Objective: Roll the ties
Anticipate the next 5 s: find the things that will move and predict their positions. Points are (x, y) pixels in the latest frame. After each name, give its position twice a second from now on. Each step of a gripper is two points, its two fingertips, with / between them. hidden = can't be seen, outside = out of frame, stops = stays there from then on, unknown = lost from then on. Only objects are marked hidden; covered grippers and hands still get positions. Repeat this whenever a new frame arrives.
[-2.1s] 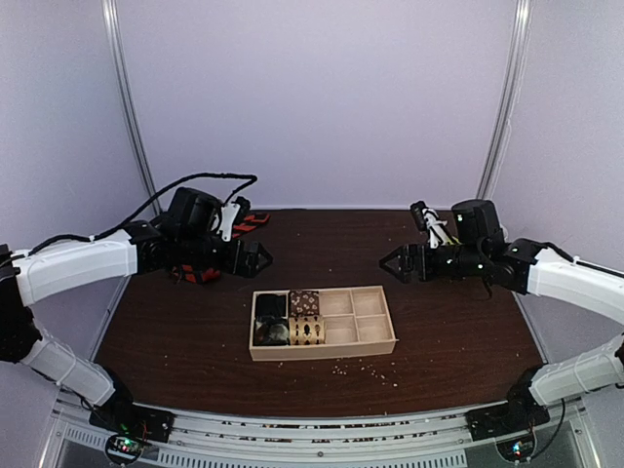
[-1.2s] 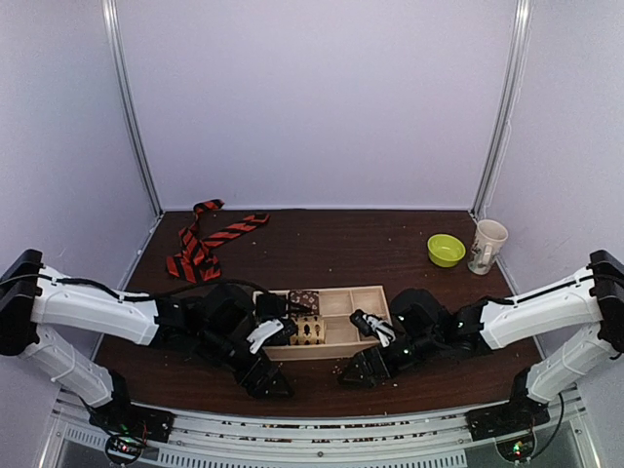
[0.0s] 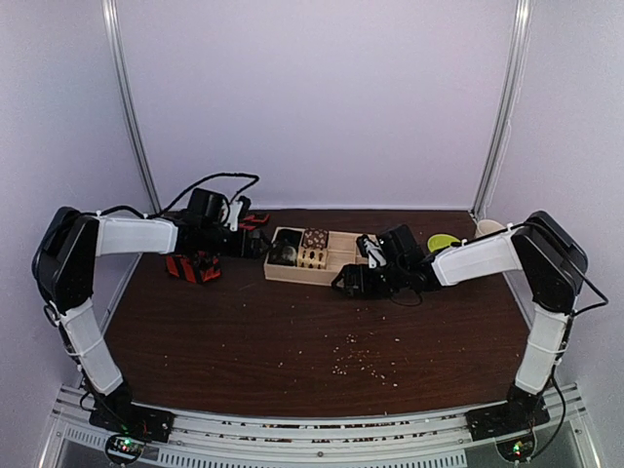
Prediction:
red and black striped tie: (205, 247) (205, 247) (205, 247) (207, 250) (220, 266) (244, 257) (244, 216) (200, 220) (221, 235) (221, 245) (261, 279)
robot's left gripper: (243, 245)/(270, 246) (179, 221)/(205, 216) (187, 222)/(207, 219) (192, 240)/(197, 239) (209, 263)/(210, 263) (267, 205)/(268, 205) (207, 152)/(207, 154) (178, 145)/(177, 146) (193, 144)/(193, 144) (194, 143)/(194, 144) (223, 159)/(224, 159)
robot's right gripper: (333, 285)/(360, 288) (338, 283)/(363, 287) (341, 278)/(366, 281) (343, 277)/(368, 281) (349, 279)/(373, 282) (352, 268)/(373, 273) (334, 251)/(353, 256) (263, 261)/(284, 261) (227, 305)/(249, 298) (240, 333)/(261, 325) (331, 342)/(350, 344)

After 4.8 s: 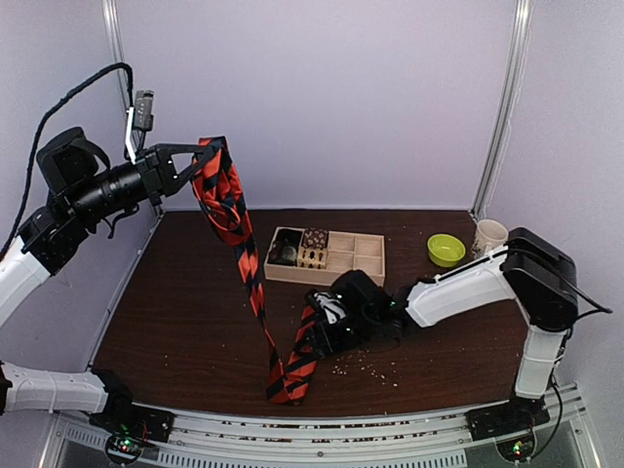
red and black striped tie: (253, 275) (278, 288) (278, 297) (302, 305) (287, 319) (295, 325) (291, 319) (305, 307) (326, 317) stops
robot's left gripper: (212, 150)/(212, 151) (238, 179)/(240, 179) (228, 186)/(230, 186) (235, 220)/(236, 220) (178, 241)/(180, 241) (186, 254)/(187, 254) (188, 248)/(190, 247) (194, 249)/(195, 248) (187, 261)/(190, 261) (160, 274)/(187, 270) (183, 274)/(207, 272)
robot's right gripper: (299, 352)/(321, 348) (327, 327)/(345, 328) (334, 323)/(349, 323) (395, 322)/(407, 328) (401, 313)/(413, 319) (385, 316)/(398, 320) (363, 335)/(376, 341) (413, 318)/(428, 325) (414, 316)/(427, 321) (406, 310)/(424, 314) (399, 306)/(415, 311)

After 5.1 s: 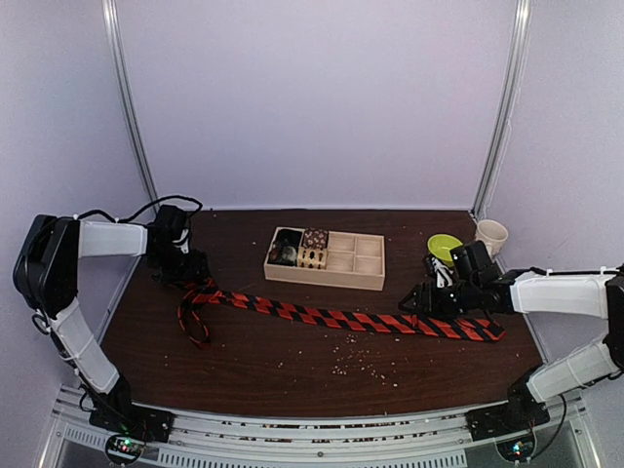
red and black striped tie: (328, 318) (328, 318) (328, 318) (328, 318) (328, 318) (329, 317) (337, 316) (343, 326) (343, 328) (344, 330) (349, 330)
robot's left gripper: (183, 278)/(209, 273) (174, 287)/(202, 275) (155, 286)/(181, 264) (166, 301)/(184, 278) (182, 288)/(186, 283) (220, 229)/(221, 229) (306, 276)/(305, 277) (336, 323)/(335, 324) (336, 332)/(335, 333) (326, 315)/(320, 328) (306, 273)/(317, 301)
robot's right gripper: (398, 306)/(414, 311) (397, 305)/(412, 310) (395, 308)/(410, 313) (395, 309)/(410, 314) (395, 311)/(411, 316) (395, 295)/(411, 300) (389, 281)/(400, 284) (363, 300)/(369, 297) (354, 300)/(353, 300) (380, 287)/(380, 287) (405, 293)/(405, 293)

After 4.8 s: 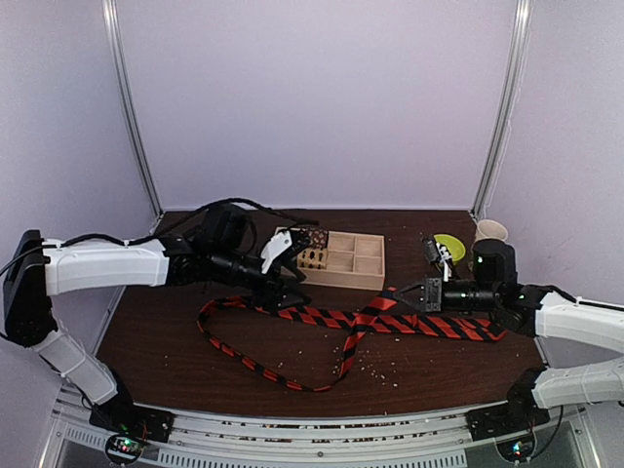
red and black striped tie: (347, 330) (354, 331) (352, 331) (351, 331) (351, 330) (351, 330) (347, 327) (344, 327) (343, 328) (325, 327) (289, 340)
robot's left gripper: (305, 279)/(310, 302) (315, 314)/(321, 339) (381, 291)/(388, 312) (398, 309)/(405, 329) (391, 314)/(397, 327) (398, 315)/(399, 317) (389, 309)/(390, 310) (373, 325)/(373, 326) (372, 328)/(372, 329) (336, 321)/(336, 322) (298, 336)/(298, 337)
robot's right gripper: (394, 295)/(394, 295) (412, 299)/(412, 299) (412, 319)/(412, 319) (410, 311)/(410, 311) (413, 305)/(413, 305) (416, 304)/(416, 304) (414, 317)/(419, 320) (429, 308)/(434, 312) (421, 316)/(427, 321) (399, 318)/(404, 321) (387, 324)/(392, 327)

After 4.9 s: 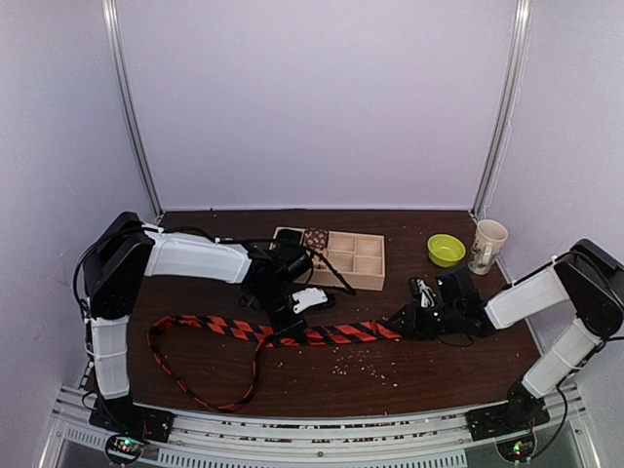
robot's left gripper: (300, 336)/(300, 337) (340, 320)/(341, 321) (337, 334)/(338, 334) (342, 335)/(342, 335) (342, 334)/(342, 335) (348, 336)/(349, 337) (335, 335)/(340, 342) (315, 324)/(325, 335) (307, 327)/(317, 332) (306, 331)/(315, 337) (312, 343)/(314, 344)
robot's right gripper: (385, 324)/(390, 327) (399, 314)/(403, 317) (400, 323)/(404, 326) (400, 329)/(403, 331) (400, 329)/(403, 331) (400, 329)/(403, 331) (399, 325)/(403, 328) (395, 322)/(399, 325) (363, 308)/(367, 310) (340, 323)/(345, 324) (343, 332)/(347, 333)

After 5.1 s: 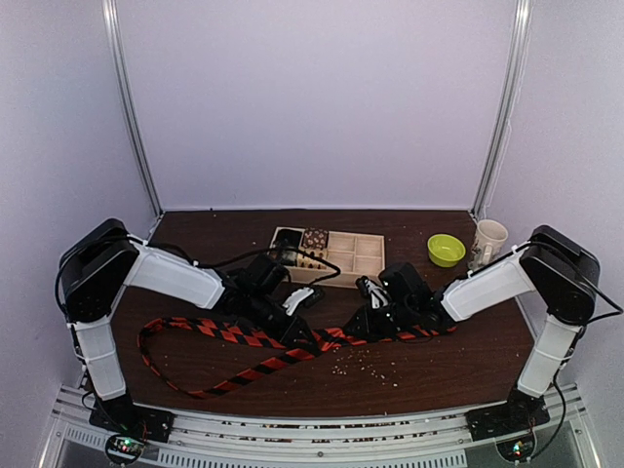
red and black striped tie: (291, 343) (292, 343) (293, 341) (293, 341) (294, 338) (294, 338) (298, 338) (310, 336) (331, 332) (343, 331) (345, 331)
robot's left gripper: (315, 345)/(316, 346) (321, 350)/(322, 350) (333, 340)/(333, 340) (333, 342)/(334, 342) (333, 333)/(334, 333) (333, 334)/(334, 335) (314, 315)/(320, 322) (290, 313)/(300, 323) (294, 303)/(305, 314) (272, 315)/(282, 329) (263, 341)/(272, 356)
robot's right gripper: (343, 332)/(347, 333) (355, 305)/(361, 307) (374, 321)/(381, 323) (376, 326)/(383, 328) (375, 324)/(381, 327) (372, 321)/(374, 323) (396, 324)/(396, 324) (408, 320)/(408, 320) (433, 324)/(433, 324) (437, 310)/(451, 324) (392, 306)/(404, 313)

